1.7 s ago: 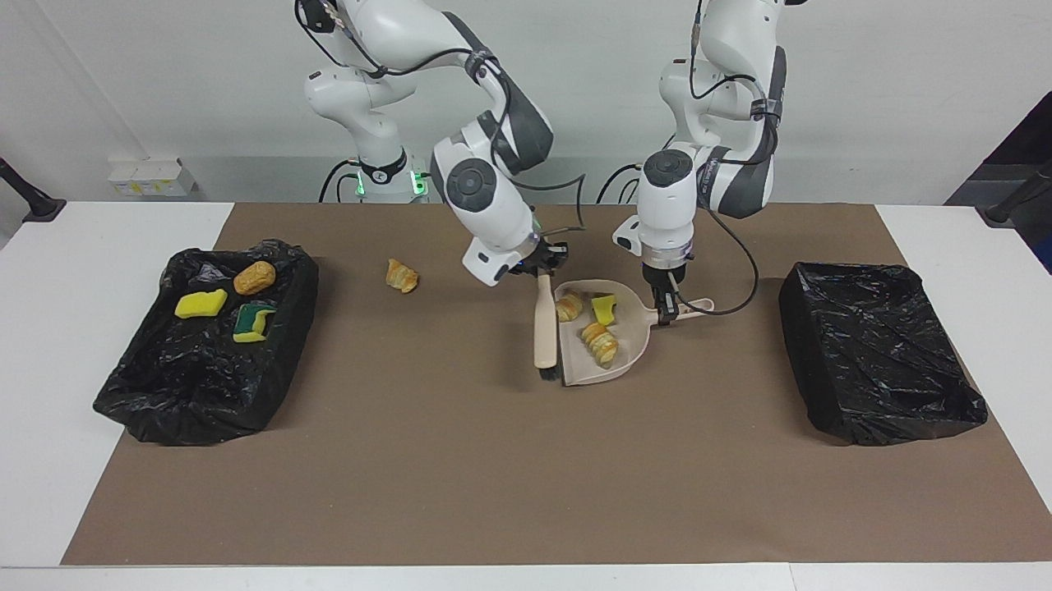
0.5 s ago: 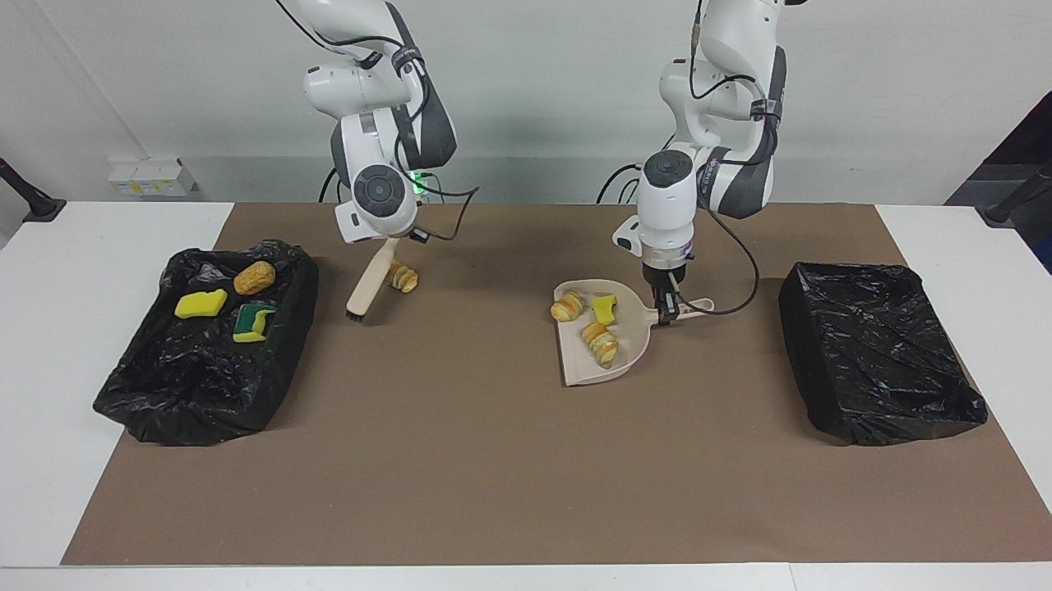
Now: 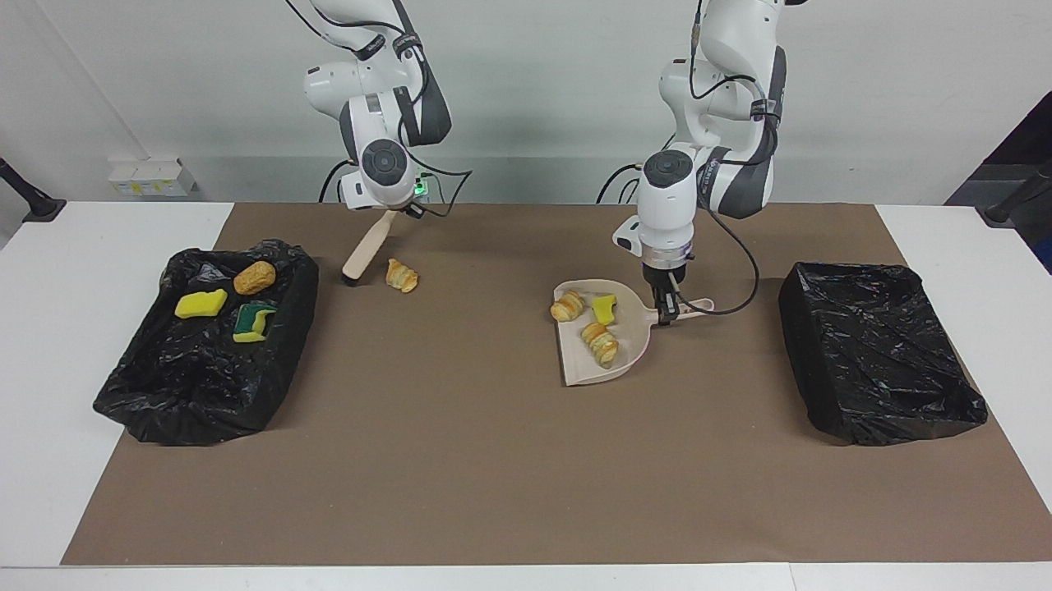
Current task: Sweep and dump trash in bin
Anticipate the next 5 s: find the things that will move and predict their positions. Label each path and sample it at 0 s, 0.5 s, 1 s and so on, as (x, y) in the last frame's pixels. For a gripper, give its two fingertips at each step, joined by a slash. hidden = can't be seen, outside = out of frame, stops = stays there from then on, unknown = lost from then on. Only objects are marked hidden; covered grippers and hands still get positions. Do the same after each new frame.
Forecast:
beige hand brush: (368, 245) (412, 259) (454, 287) (524, 301) (565, 295) (568, 286) (510, 302) (485, 297) (510, 267) (524, 258) (524, 258)
beige dustpan: (607, 330) (607, 330) (607, 330) (607, 330) (607, 332) (607, 332) (607, 332) (607, 332) (607, 332) (610, 332) (675, 336)
small croissant piece: (401, 276) (422, 287) (463, 319) (534, 334) (562, 340) (567, 338) (570, 337) (570, 337) (571, 337) (574, 337) (631, 344)
rounded croissant piece: (567, 307) (567, 307) (567, 307) (567, 307) (580, 310) (580, 307) (579, 307) (579, 307) (579, 307) (582, 307) (644, 312)
long striped croissant piece: (600, 343) (600, 343) (600, 343) (600, 343) (602, 345) (603, 345) (603, 345) (603, 345) (604, 345) (606, 345) (670, 351)
yellow sponge piece: (603, 309) (603, 309) (603, 309) (602, 309) (605, 309) (605, 309) (605, 309) (605, 309) (606, 309) (608, 309) (672, 313)
robot's left gripper: (660, 312)/(664, 324) (660, 312)/(664, 324) (660, 312)/(664, 324) (660, 312)/(664, 324) (659, 309)/(664, 320) (658, 308)/(664, 319) (658, 308)/(664, 319) (658, 308)/(664, 319) (659, 308)/(664, 319) (661, 308)/(666, 320) (736, 315)/(742, 327)
robot's right gripper: (394, 203)/(403, 209) (431, 220)/(440, 225) (466, 246)/(476, 250) (524, 261)/(536, 261) (553, 257)/(564, 254) (557, 237)/(568, 233) (499, 258)/(511, 255) (471, 252)/(483, 250) (507, 227)/(518, 226) (515, 226)/(525, 226) (514, 227)/(526, 226)

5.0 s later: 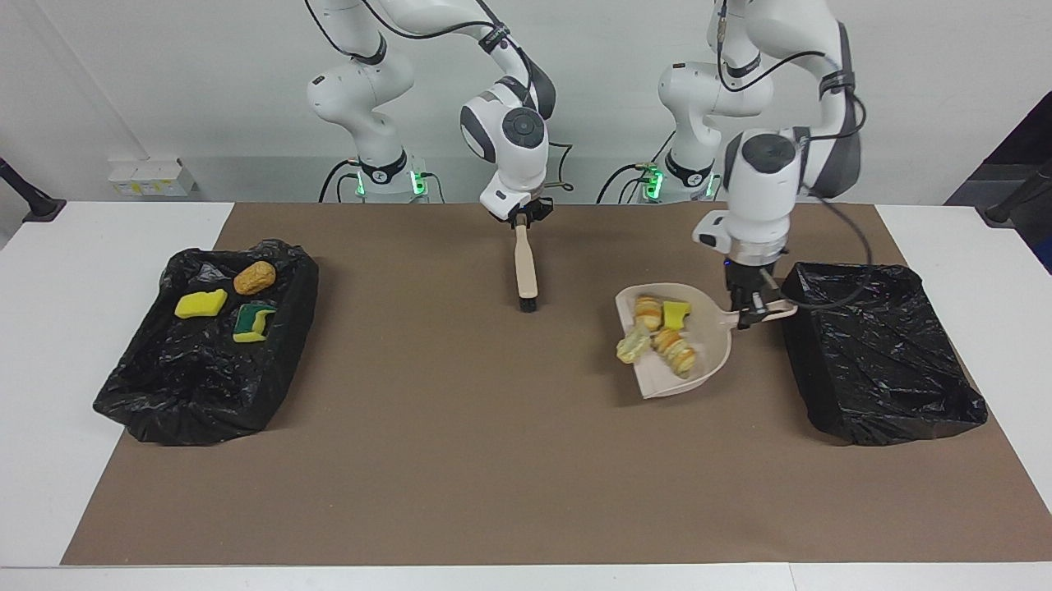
beige dustpan: (679, 337) (767, 312) (874, 279) (954, 269) (976, 281) (988, 290) (987, 269) (963, 268) (855, 298) (731, 329) (639, 372)
small croissant piece: (634, 345) (723, 319) (837, 281) (895, 280) (872, 359) (864, 356) stops
rounded croissant piece: (648, 312) (728, 288) (830, 255) (904, 247) (925, 260) (922, 277) (856, 313) (849, 309) hidden (848, 309) (848, 309)
long striped croissant piece: (674, 351) (767, 330) (884, 297) (965, 285) (982, 297) (967, 314) (893, 351) stops
yellow sponge piece: (676, 314) (758, 291) (860, 261) (939, 252) (963, 258) (961, 268) (920, 272) (910, 321) stops
robot's left gripper: (742, 314)/(749, 326) (831, 292)/(841, 304) (931, 264)/(946, 274) (1026, 242)/(1042, 252) outside outside outside (1043, 191)/outside (911, 238)/(926, 249) (771, 270)/(787, 279) (658, 306)/(676, 312)
robot's right gripper: (513, 227)/(527, 226) (501, 219)/(543, 217) (439, 236)/(487, 233) (329, 243)/(383, 239) (242, 229)/(302, 225) stops

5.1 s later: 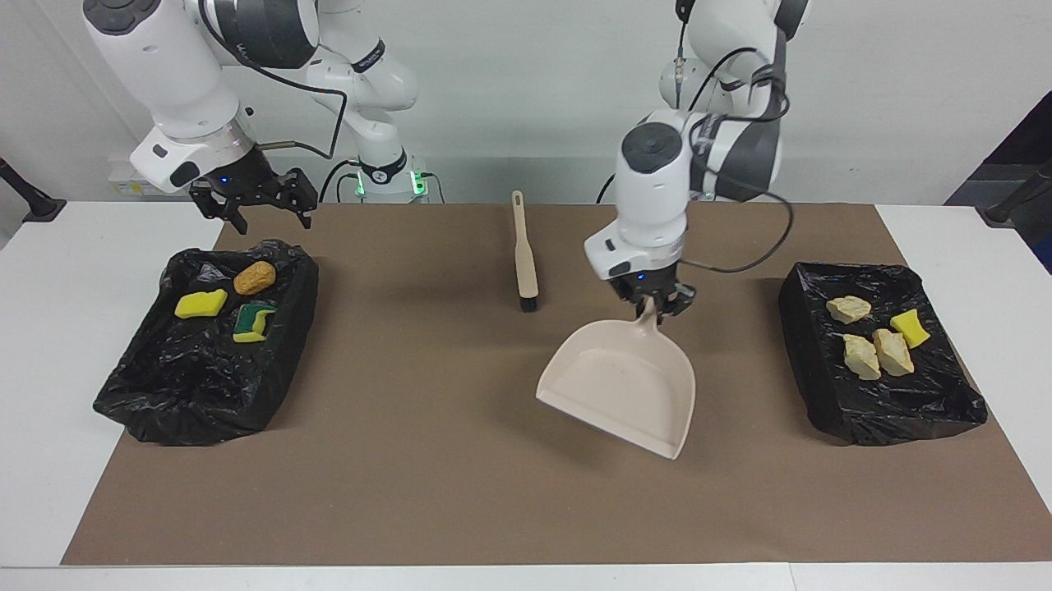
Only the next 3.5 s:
beige dustpan: (621, 381) (560, 392) (553, 410) (543, 408) stops
robot's left gripper: (639, 317)/(656, 322) (576, 328)/(592, 332) (557, 351)/(572, 353) (545, 346)/(561, 348) (535, 340)/(581, 345) (634, 295)/(688, 300) (771, 242)/(833, 248) (824, 196)/(888, 202)

